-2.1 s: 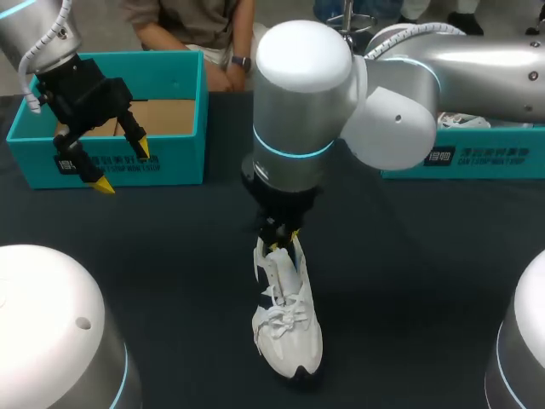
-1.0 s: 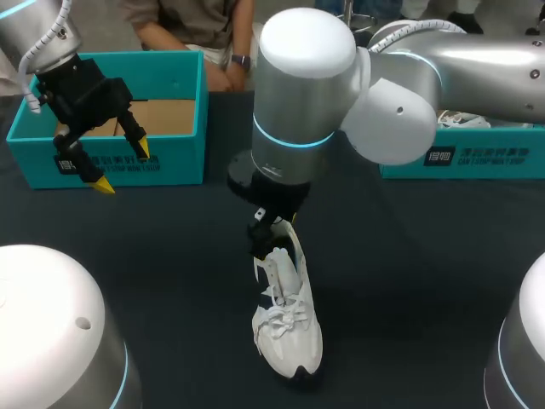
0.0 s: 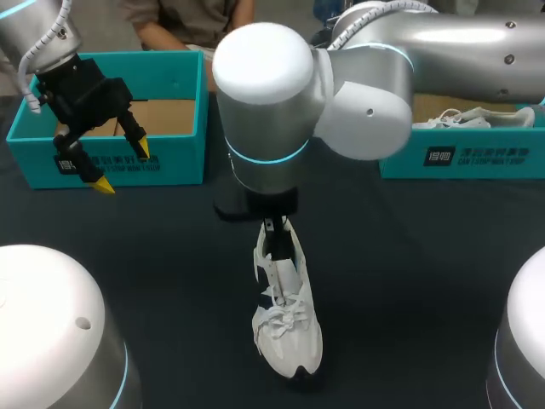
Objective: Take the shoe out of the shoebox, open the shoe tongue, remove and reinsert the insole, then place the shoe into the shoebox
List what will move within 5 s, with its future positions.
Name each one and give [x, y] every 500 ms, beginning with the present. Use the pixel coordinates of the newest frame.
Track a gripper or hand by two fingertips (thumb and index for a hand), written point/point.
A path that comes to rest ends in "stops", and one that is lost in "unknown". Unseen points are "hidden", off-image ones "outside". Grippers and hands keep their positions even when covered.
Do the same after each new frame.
white sneaker: [286, 299] [286, 299] [286, 299] [286, 299] [286, 299] [287, 300] [288, 300] [291, 299] [302, 282] [312, 241] [316, 224]
right gripper: [280, 256]/[275, 217] [283, 244]/[277, 207] [281, 251]/[278, 214] [282, 248]/[280, 217] [284, 246]/[283, 221] [281, 243]/[280, 224] [278, 239]/[278, 227] [276, 234]/[276, 227] [280, 214]/[279, 207] [289, 170]/[288, 163] [292, 152]/[291, 146]

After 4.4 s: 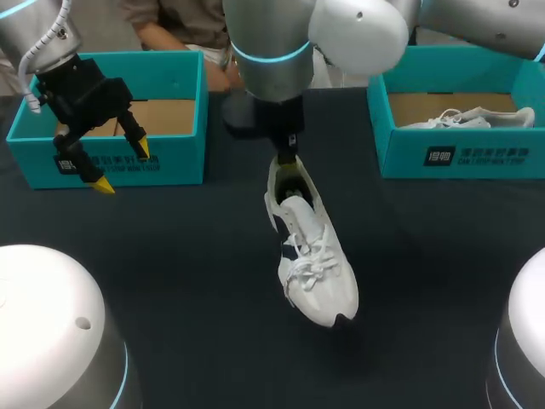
white sneaker: [311, 245] [315, 228] [319, 211] [324, 194] [356, 153] [389, 112] [416, 78] [418, 75] [424, 68] [449, 49] [473, 31]
right gripper: [288, 174]/[287, 167] [292, 156]/[291, 149] [295, 138]/[294, 132] [299, 120]/[298, 114] [337, 84]/[337, 78] [375, 47]/[375, 42] [406, 17]/[407, 12] [408, 14]/[409, 9] [410, 12]/[411, 7] outside outside
hand on the right: [227, 91]/[232, 101] [227, 91]/[232, 101] [227, 91]/[232, 101] [227, 91]/[232, 101] [227, 91]/[232, 101] [227, 91]/[232, 101] [227, 91]/[232, 101] [227, 91]/[232, 101] [232, 91]/[238, 101] [260, 91]/[268, 101] [288, 91]/[298, 101]

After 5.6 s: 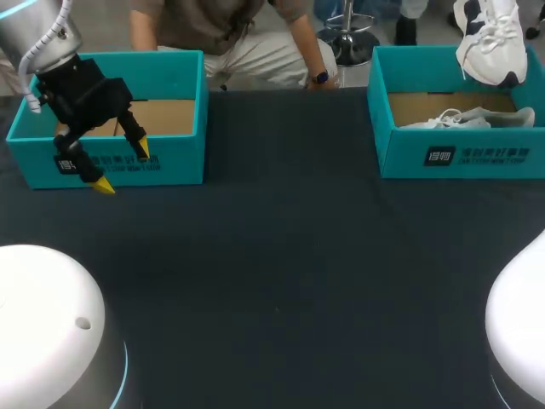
white sneaker: [489, 18] [489, 18] [464, 10] [461, 9] [458, 8] [454, 5] [452, 5] [455, 13] [462, 22] [466, 46] [462, 66]
right gripper: outside outside outside outside outside outside outside outside outside [525, 26]/[532, 27] [520, 41]/[527, 43]
hand on the right: [310, 96]/[322, 107] outside [307, 95]/[324, 101] [313, 88]/[321, 94] [320, 80]/[318, 86] [325, 70]/[316, 77] [319, 56]/[309, 63] [302, 39]/[293, 45] [299, 46]/[311, 46] [308, 51]/[322, 54] outside

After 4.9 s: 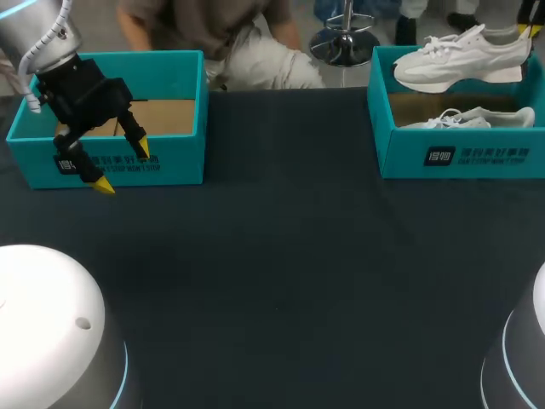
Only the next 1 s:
white sneaker: [463, 61] [458, 84] [456, 96]
right gripper: [522, 37]/[529, 38] [514, 60]/[521, 62] [509, 77]/[516, 78]

